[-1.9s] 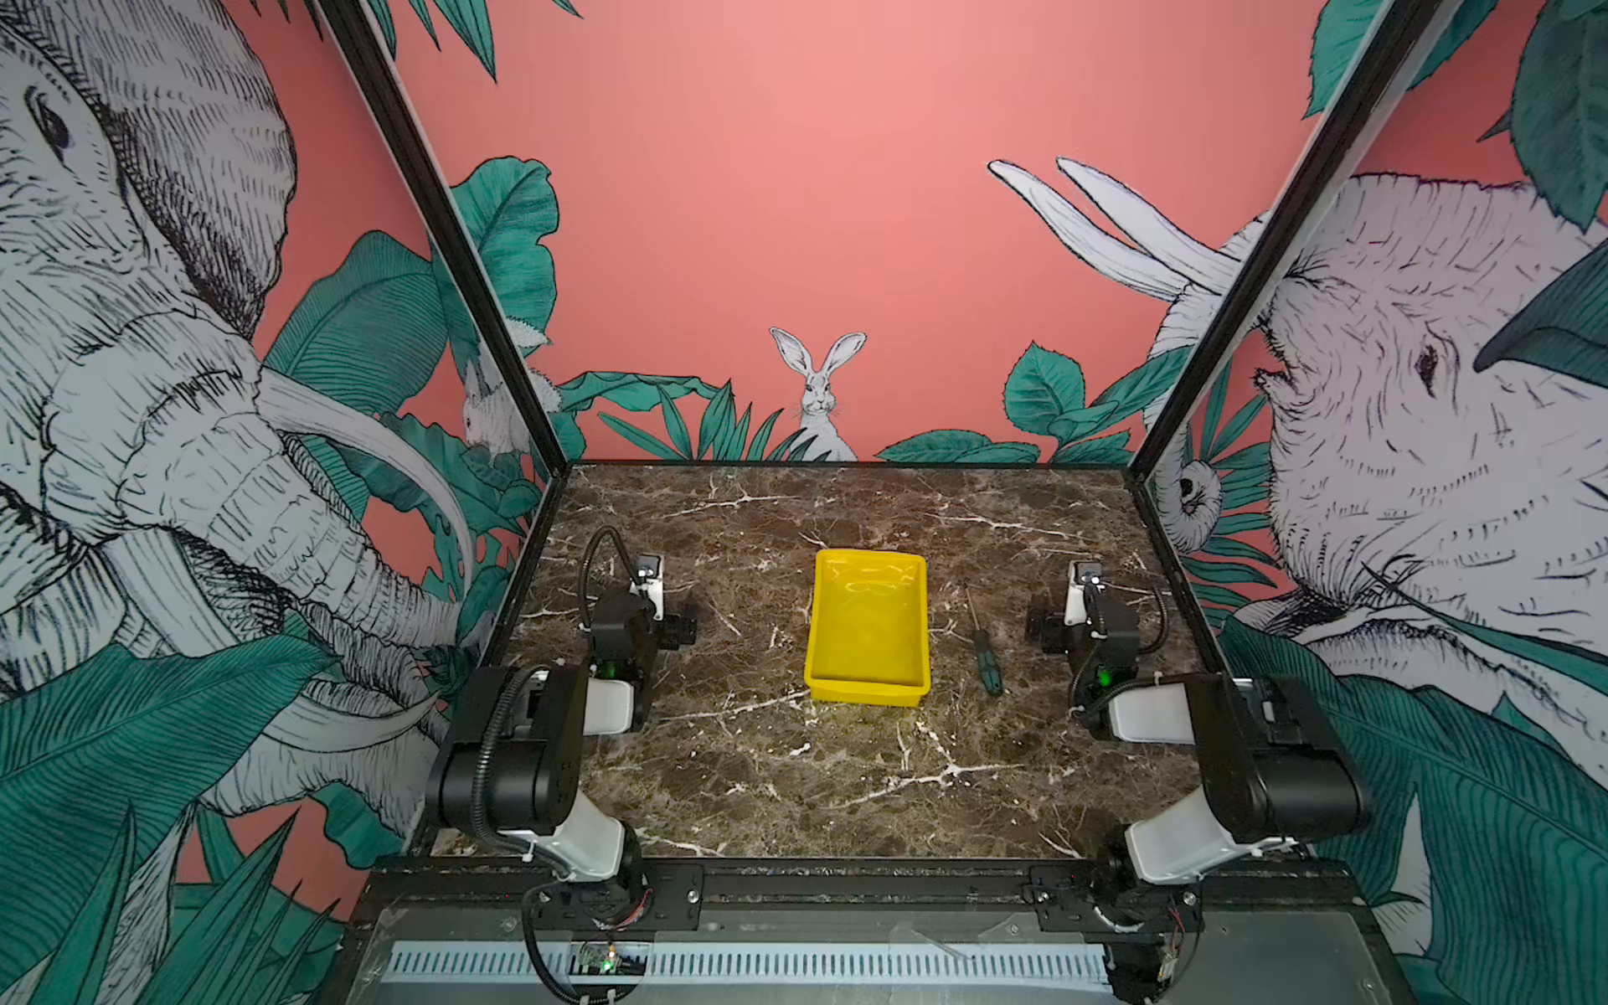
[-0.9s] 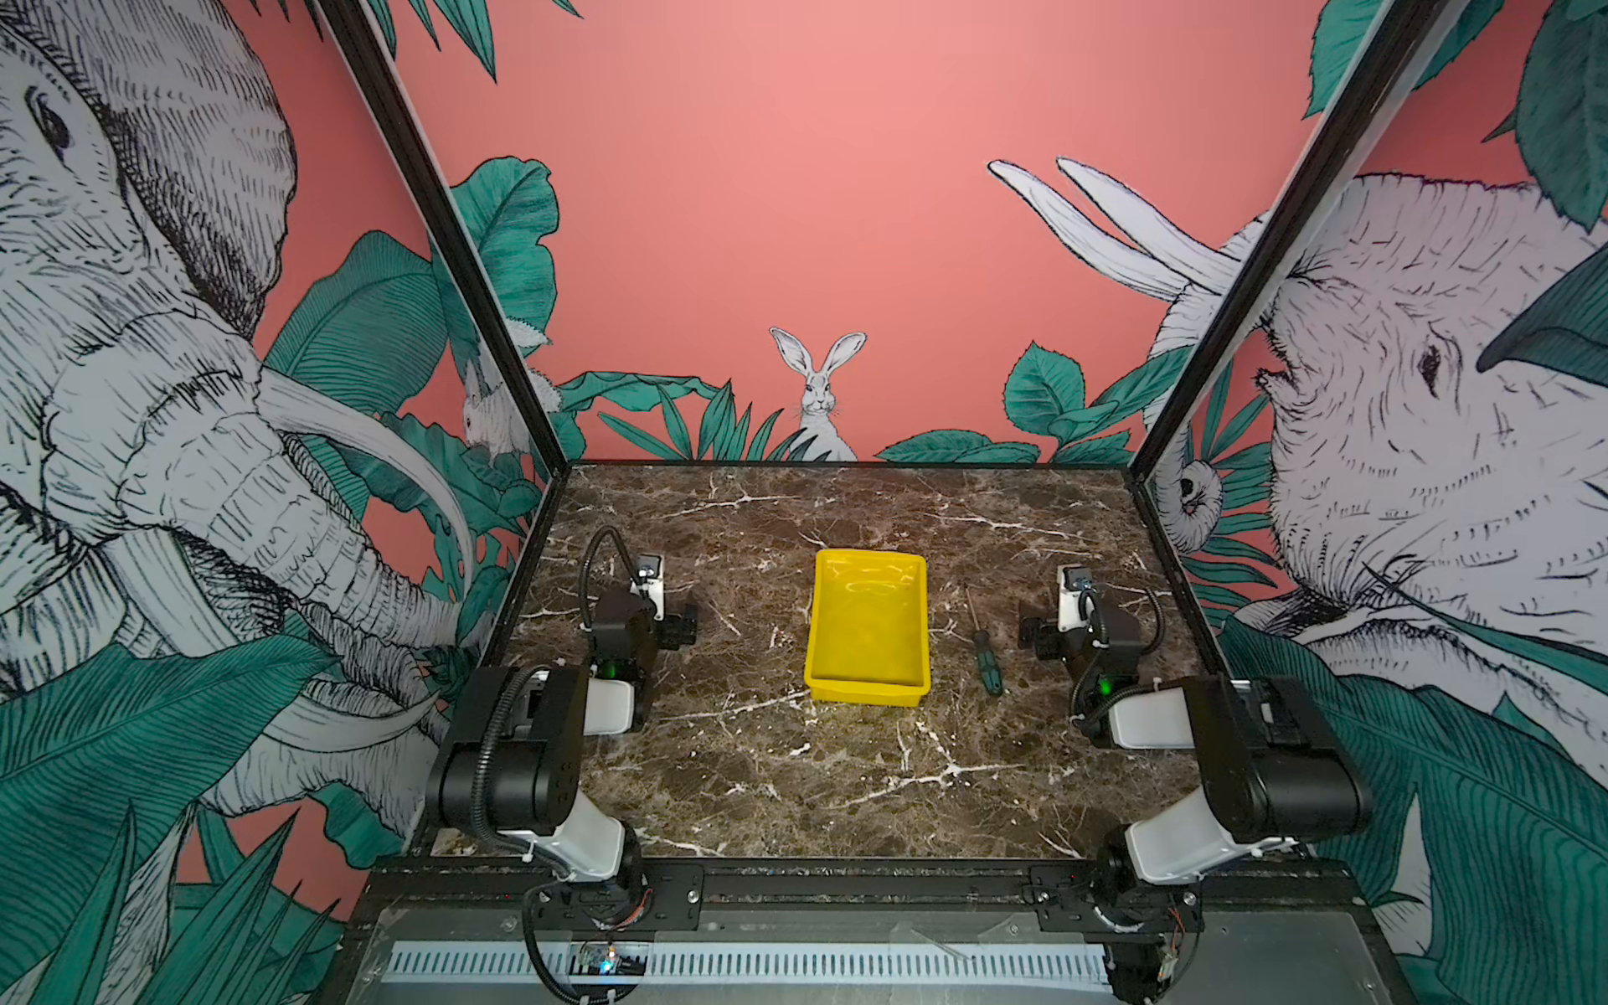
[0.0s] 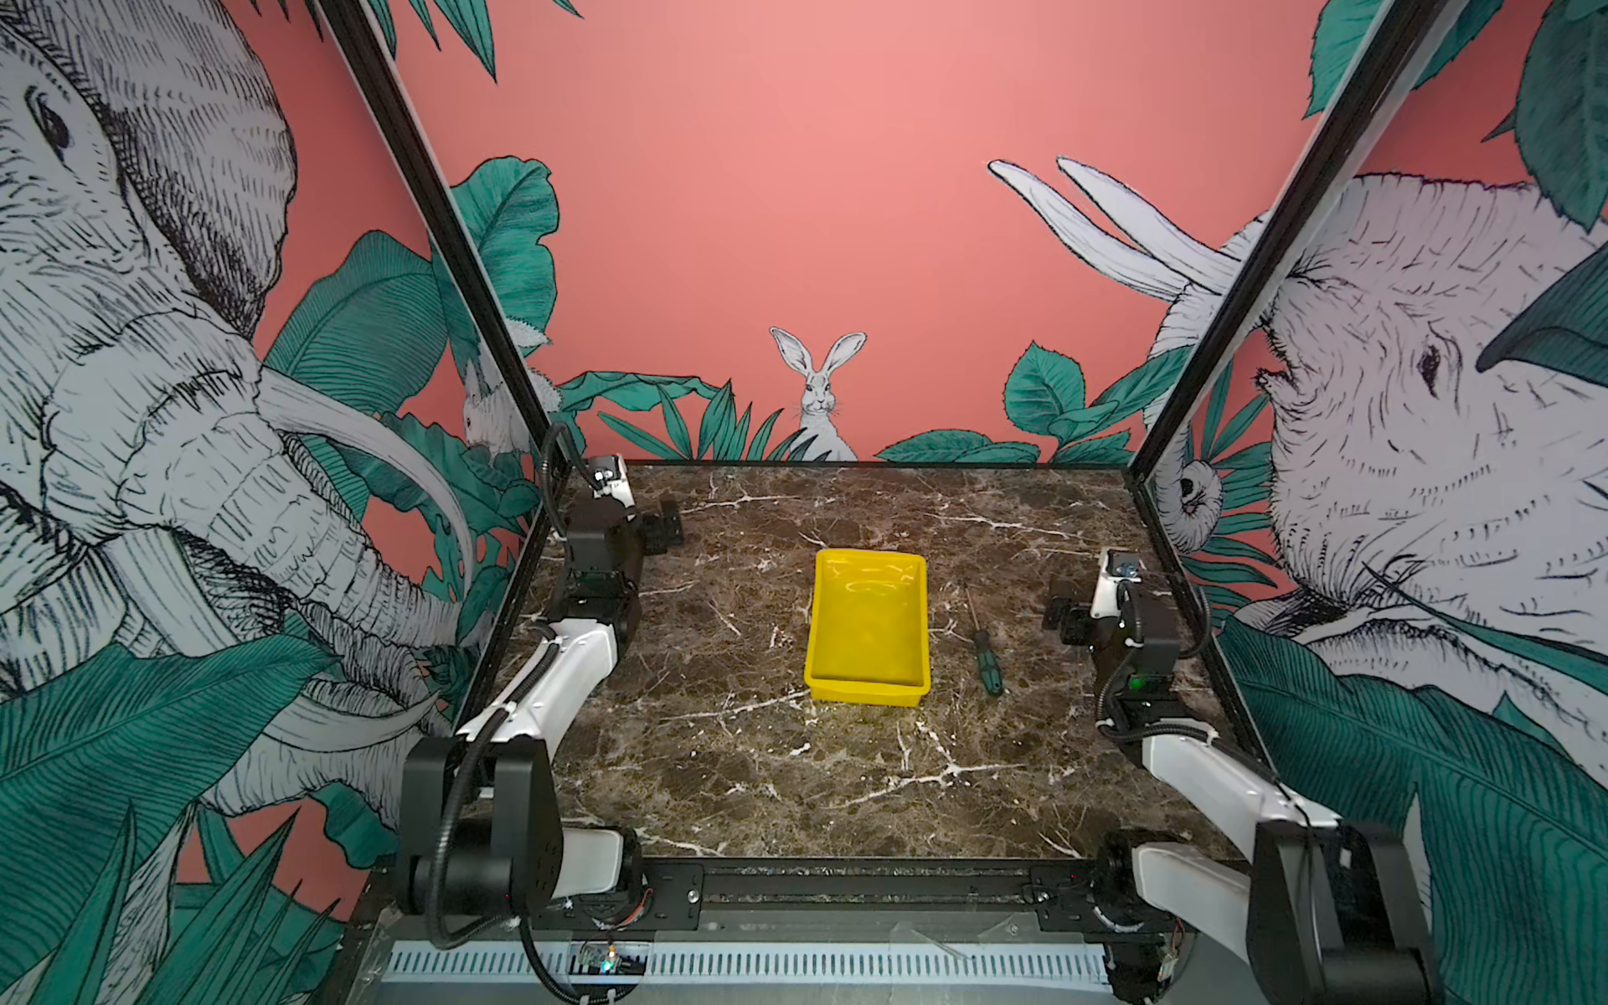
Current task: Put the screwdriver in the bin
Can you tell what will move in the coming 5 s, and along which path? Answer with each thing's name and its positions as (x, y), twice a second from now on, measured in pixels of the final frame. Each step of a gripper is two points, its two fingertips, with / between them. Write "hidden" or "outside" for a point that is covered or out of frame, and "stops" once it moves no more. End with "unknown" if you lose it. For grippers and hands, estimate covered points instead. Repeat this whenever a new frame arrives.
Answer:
green-handled screwdriver: (985, 656) (985, 656) (985, 656) (985, 656) (983, 655) (987, 651) (994, 645) (999, 629) (953, 611) (867, 618) (862, 628)
left gripper: (678, 515)/(676, 538) (766, 491)/(763, 519) (771, 497)/(769, 525) (771, 502)/(769, 530) (758, 523)/(755, 553) (740, 560)/(736, 592) (731, 582)/(726, 615) (731, 578)/(726, 611) (723, 575)/(718, 607) stops
right gripper: (1045, 608)/(1050, 628) (1007, 580)/(1012, 607) (977, 618)/(982, 646) (973, 649)/(997, 667) (976, 662)/(996, 668) (981, 658)/(1001, 665) (989, 653)/(1009, 660) (994, 636)/(1014, 644) (950, 620)/(970, 625) (869, 631)/(887, 628) (860, 640)/(880, 638)

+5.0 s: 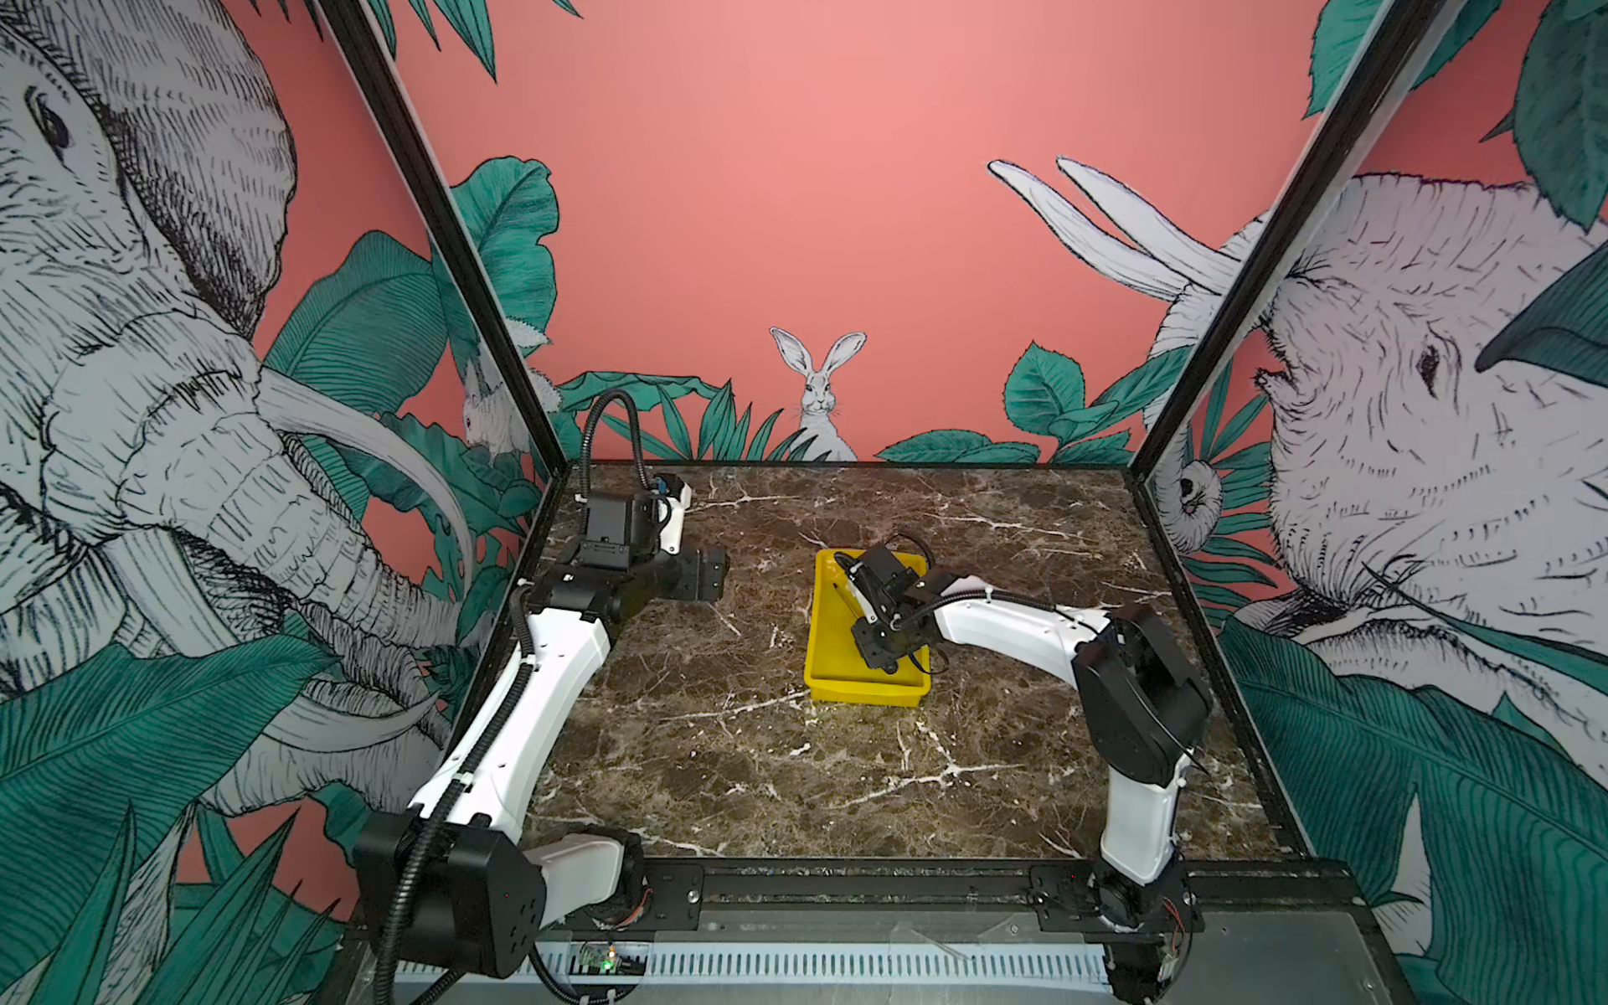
left gripper: (726, 568)/(721, 598) (728, 560)/(723, 590) (713, 562)/(708, 593) (701, 580)/(697, 612) (695, 597)/(692, 631) (693, 625)/(690, 655) (697, 630)/(694, 652) (703, 630)/(700, 650) (695, 620)/(692, 640) stops
right gripper: (859, 641)/(879, 638) (854, 634)/(881, 640) (871, 615)/(893, 633) (944, 595)/(955, 622) (1009, 588)/(1014, 622) (1029, 613)/(1034, 645) (1028, 664)/(1033, 686) (1010, 661)/(1015, 681) (1029, 623)/(1032, 643) stops

